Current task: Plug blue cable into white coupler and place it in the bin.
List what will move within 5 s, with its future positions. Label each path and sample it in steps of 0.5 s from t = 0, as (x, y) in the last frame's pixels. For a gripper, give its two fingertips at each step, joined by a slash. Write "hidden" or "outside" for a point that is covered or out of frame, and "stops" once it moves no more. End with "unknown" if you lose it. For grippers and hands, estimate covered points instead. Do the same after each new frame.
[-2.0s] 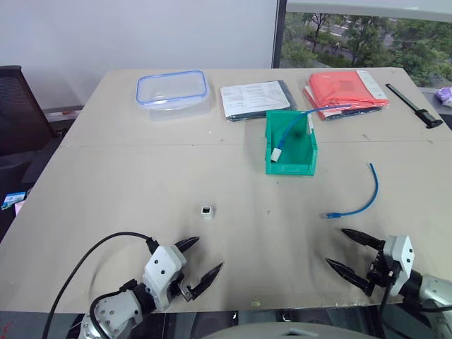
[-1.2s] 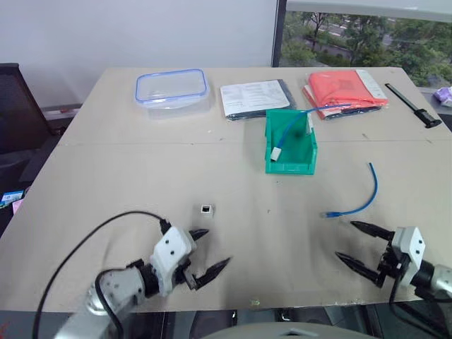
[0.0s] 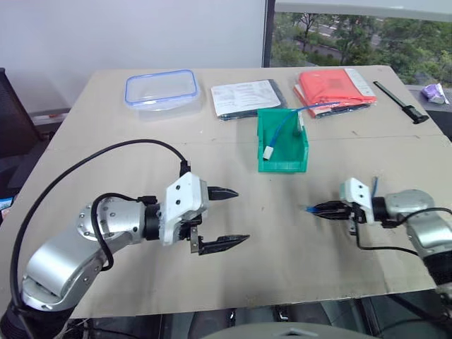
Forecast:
blue cable: (350, 202) (311, 194) (311, 194) (311, 194) (320, 193) (351, 151) (353, 142) (350, 152) (351, 153) (355, 149) (347, 147)
left gripper: (239, 195)/(249, 236) (238, 187)/(246, 225) (261, 181)/(265, 211) (273, 188)/(276, 208) (285, 200)/(287, 205) (311, 169)/(314, 174) (314, 165)/(315, 169) (314, 171)/(316, 174) (315, 174)/(318, 177) (263, 160)/(272, 177) (210, 181)/(235, 195)
right gripper: (313, 207)/(312, 213) (276, 194)/(276, 209) (319, 198)/(305, 225) (337, 208)/(317, 231) (326, 208)/(309, 227) (318, 163)/(314, 173) (318, 165)/(315, 168) (317, 160)/(314, 165) (318, 162)/(315, 165) (325, 156)/(322, 160) (313, 162)/(309, 167)

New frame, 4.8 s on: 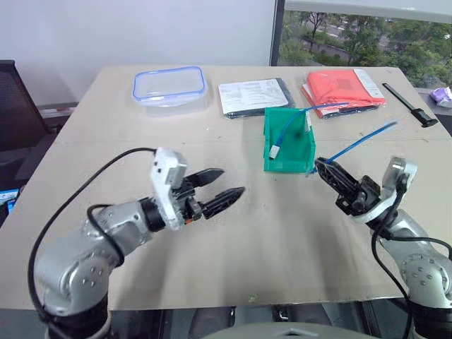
blue cable: (352, 146) (340, 148) (351, 147) (352, 143) (328, 137) (287, 131) (285, 133) (289, 137) (291, 140) (291, 140) (284, 143)
white coupler: hidden (207, 208) (207, 208) (210, 205) (232, 196) (263, 187) (263, 192) (262, 195) (262, 196) stops
left gripper: (225, 171)/(245, 188) (189, 196)/(219, 206) (198, 206)/(227, 215) (203, 202)/(223, 205) (232, 192)/(242, 196) (269, 183)/(275, 193) (269, 188)/(274, 200) (268, 190)/(273, 203) (268, 191)/(273, 204) (268, 193)/(273, 205) (268, 195)/(273, 207)
right gripper: (319, 157)/(315, 162) (305, 168)/(300, 174) (315, 168)/(311, 174) (315, 165)/(311, 171) (295, 165)/(292, 172) (261, 169)/(260, 177) (259, 175)/(258, 183) (260, 179)/(259, 187) (261, 181)/(260, 189) (262, 183)/(261, 190) (260, 185)/(260, 192)

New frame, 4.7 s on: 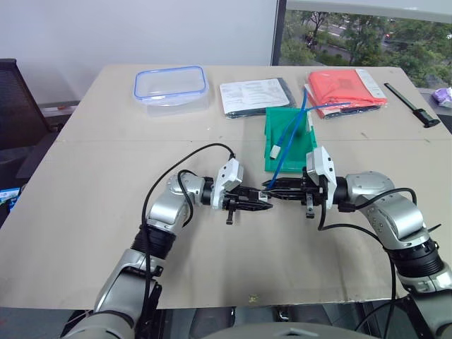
blue cable: (290, 141) (280, 145) (270, 149) (259, 152) (259, 157) (268, 157) (276, 156) (276, 153) (268, 160) (300, 79) (297, 110)
white coupler: (263, 197) (262, 200) (261, 203) (265, 207) (265, 208) (267, 207) (271, 207) (269, 203) (268, 210) (275, 134) (284, 142)
left gripper: (268, 193)/(273, 206) (268, 197)/(272, 208) (268, 201)/(271, 211) (271, 204)/(274, 215) (271, 205)/(274, 215) (273, 205)/(276, 215) (277, 205)/(280, 215) (275, 201)/(279, 210) (280, 172)/(285, 206) (251, 155)/(266, 182) (235, 148)/(256, 172)
right gripper: (262, 184)/(261, 191) (259, 186)/(259, 193) (256, 188)/(257, 196) (256, 192)/(258, 199) (256, 192)/(258, 199) (260, 192)/(261, 198) (264, 192)/(264, 199) (263, 187)/(264, 194) (261, 192)/(261, 199) (278, 112)/(275, 118) (318, 105)/(300, 118)

